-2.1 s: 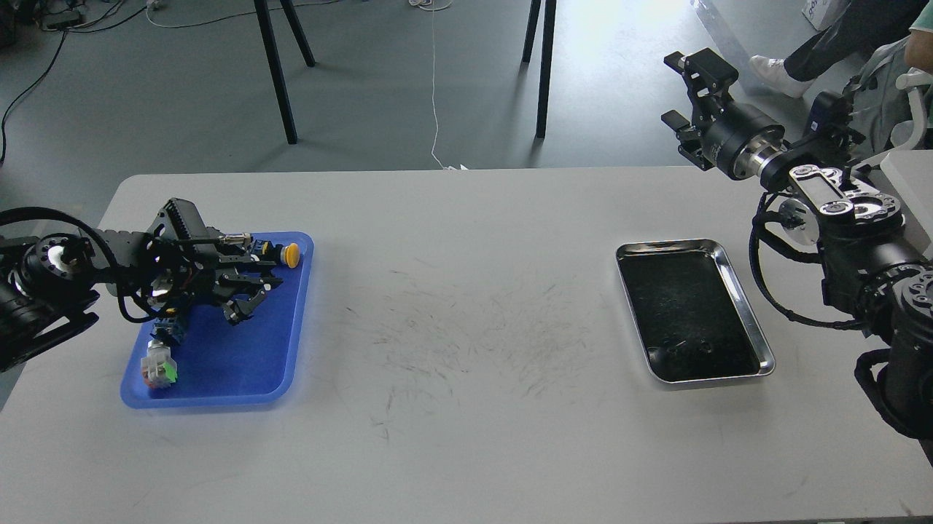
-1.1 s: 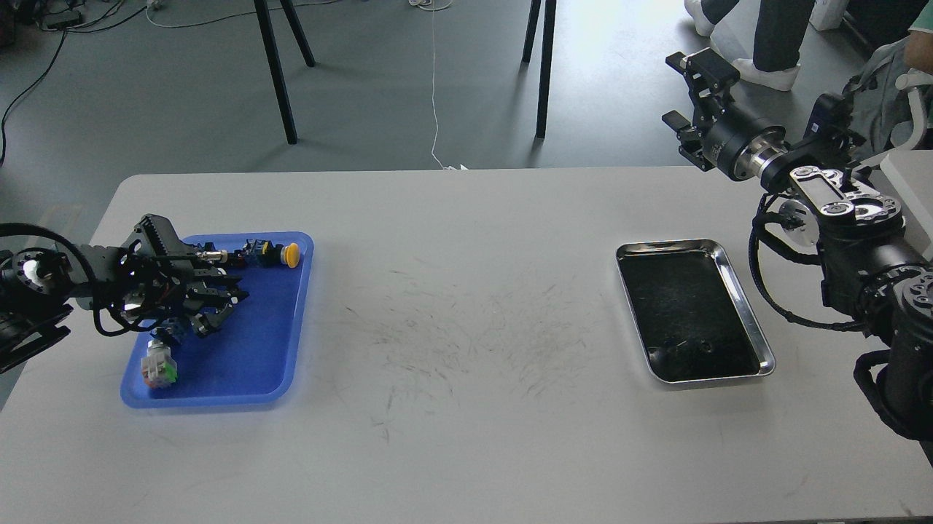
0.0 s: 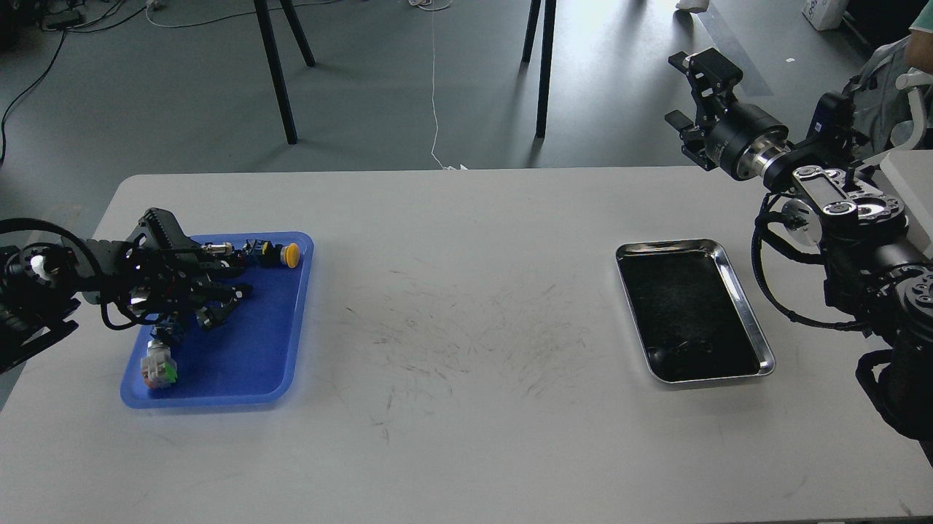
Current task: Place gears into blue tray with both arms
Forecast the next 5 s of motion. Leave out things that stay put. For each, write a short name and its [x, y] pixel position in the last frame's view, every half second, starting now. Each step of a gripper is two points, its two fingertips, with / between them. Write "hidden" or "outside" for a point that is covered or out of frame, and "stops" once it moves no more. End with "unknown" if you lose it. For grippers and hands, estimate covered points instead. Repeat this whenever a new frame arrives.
robot's left gripper: [251, 292]/[242, 275] [267, 250]/[246, 222] [290, 212]/[264, 190] [350, 175]/[321, 168] [372, 125]/[346, 144] [328, 84]/[328, 132] [284, 81]/[308, 133] [283, 86]/[308, 138] [284, 90]/[308, 141] [288, 91]/[312, 142] [290, 94]/[313, 145]
robot's right gripper: [676, 61]/[672, 115] [677, 62]/[673, 115] [678, 72]/[675, 125] [684, 78]/[681, 129] [692, 89]/[691, 140] [688, 88]/[687, 139] [677, 101]/[680, 150] [641, 138]/[659, 179] [651, 142]/[663, 186] [651, 141]/[664, 185] [626, 174]/[656, 205]

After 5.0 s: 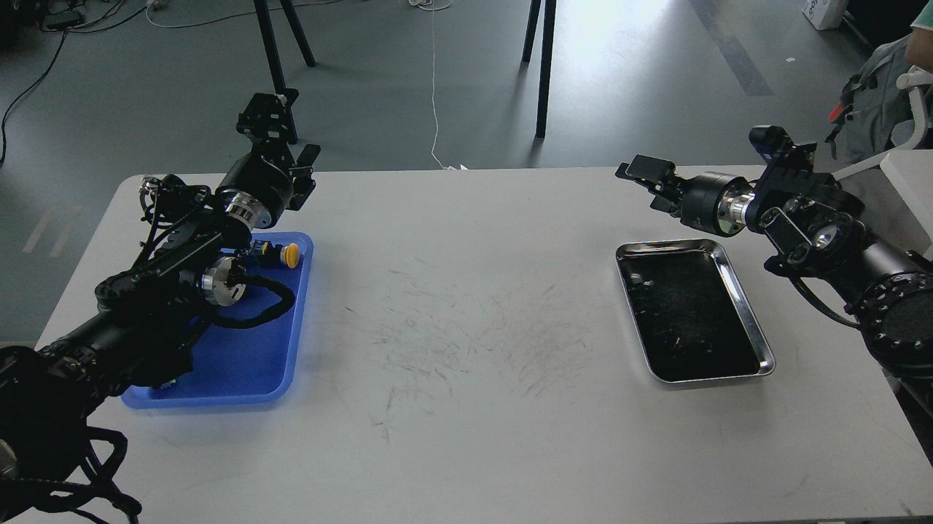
robot's left gripper: [291, 94]/[314, 145] [291, 101]/[313, 151] [303, 104]/[325, 154] [297, 107]/[319, 157] [297, 114]/[317, 163] [292, 119]/[312, 168] [291, 128]/[311, 176] [285, 133]/[305, 181] stops
robot's right gripper: [625, 173]/[656, 204] [605, 205]/[644, 225] [579, 234]/[621, 246] [622, 255]/[666, 262] [640, 297]/[684, 289] [666, 337]/[708, 318] [687, 352]/[726, 335] [698, 352]/[736, 336] [708, 351]/[745, 337] [702, 354]/[738, 341] [689, 354]/[717, 344]

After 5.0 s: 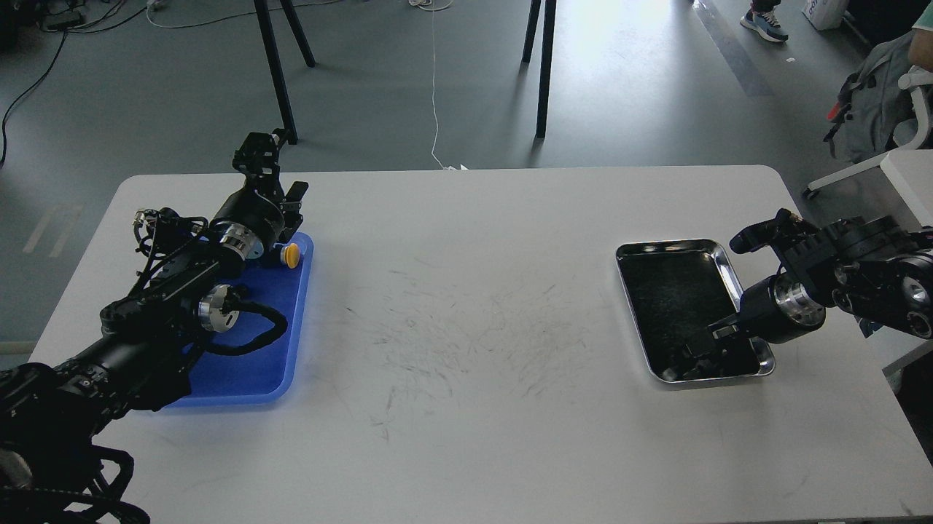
robot's right gripper: [689, 354]/[716, 344] [692, 358]/[710, 352] [683, 354]/[701, 347] [677, 356]/[699, 348] [680, 355]/[703, 346] [675, 356]/[700, 347] [678, 355]/[704, 345] [682, 367]/[705, 358] stops

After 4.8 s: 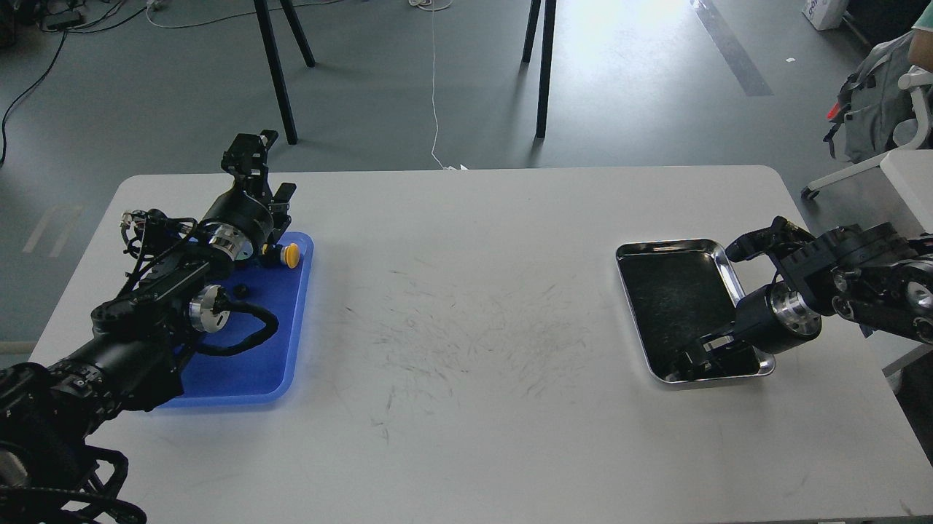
small black gear: [687, 357] [688, 347] [684, 327] [656, 309] [619, 301] [578, 299] [538, 312] [514, 316] [493, 320] [480, 327] [462, 324]
robot's right gripper: [686, 364]/[702, 359] [689, 361]/[700, 357] [687, 342]/[698, 338] [651, 313]/[662, 309] [617, 303]/[628, 300] [577, 300]/[587, 298] [535, 315]/[545, 313] [512, 318]/[522, 316] [491, 324]/[501, 323] [477, 331]/[487, 330] [458, 328]/[468, 329]

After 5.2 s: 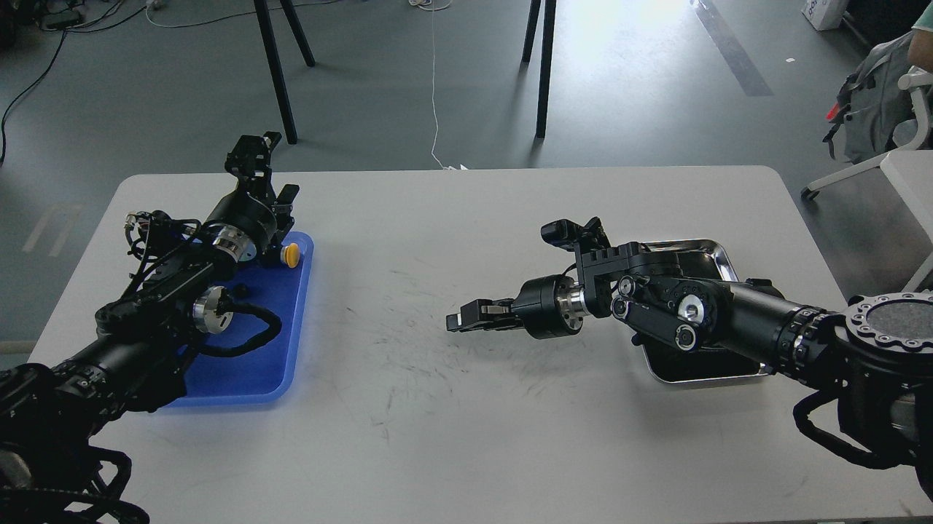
robot's left gripper: [274, 137]/[293, 185] [274, 138]/[293, 185] [274, 138]/[293, 185] [270, 131]/[290, 179] [269, 131]/[289, 179] [263, 133]/[283, 181] [267, 135]/[286, 183] [289, 144]/[304, 191] [312, 161]/[317, 206] [371, 191]/[353, 226] [421, 248]/[384, 255]
robot's right gripper: [451, 326]/[461, 327] [444, 337]/[454, 338] [447, 337]/[466, 340] [444, 328]/[469, 331] [435, 298]/[473, 307] [456, 236]/[491, 254] [510, 179]/[538, 209] [589, 123]/[599, 168] [667, 63]/[655, 118] [687, 38]/[666, 96] [718, 27]/[691, 85]

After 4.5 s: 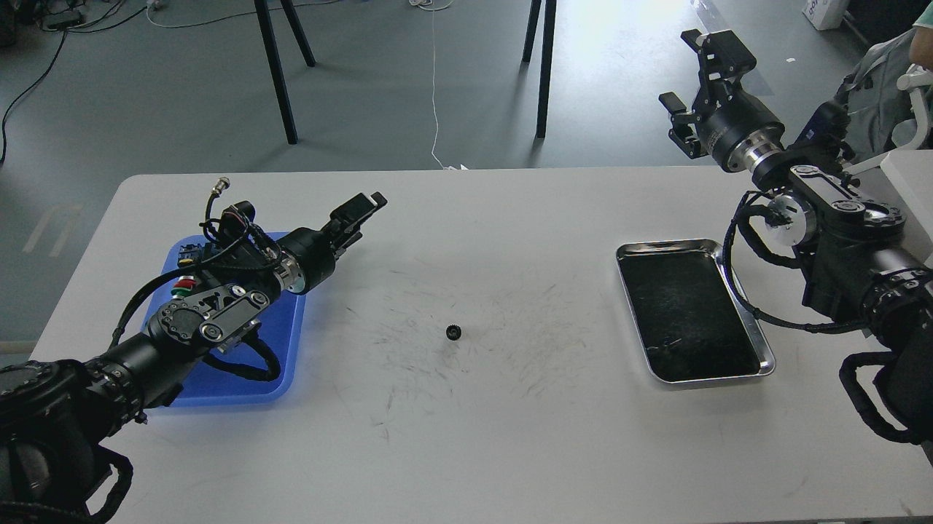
small black gear: [453, 333] [453, 333] [453, 333] [453, 333] [453, 333] [453, 333] [453, 333] [454, 331] [455, 322] [450, 299] [425, 257]
robot's left gripper: [377, 196]/[357, 229] [423, 250]/[386, 256] [440, 273]/[401, 257] [450, 300]/[417, 267] [460, 321]/[436, 285] [480, 331]/[458, 296] [472, 352]/[454, 320] [466, 342]/[455, 322] [463, 328]/[459, 319] [464, 302]/[460, 294] [436, 258]/[431, 249]
robot's right gripper: [688, 38]/[666, 95] [721, 25]/[693, 84] [739, 19]/[706, 78] [740, 15]/[707, 74] [740, 14]/[707, 74] [737, 17]/[705, 76] [737, 17]/[705, 76] [734, 18]/[702, 77] [733, 18]/[702, 77] [734, 23]/[704, 81] [735, 49]/[706, 105]

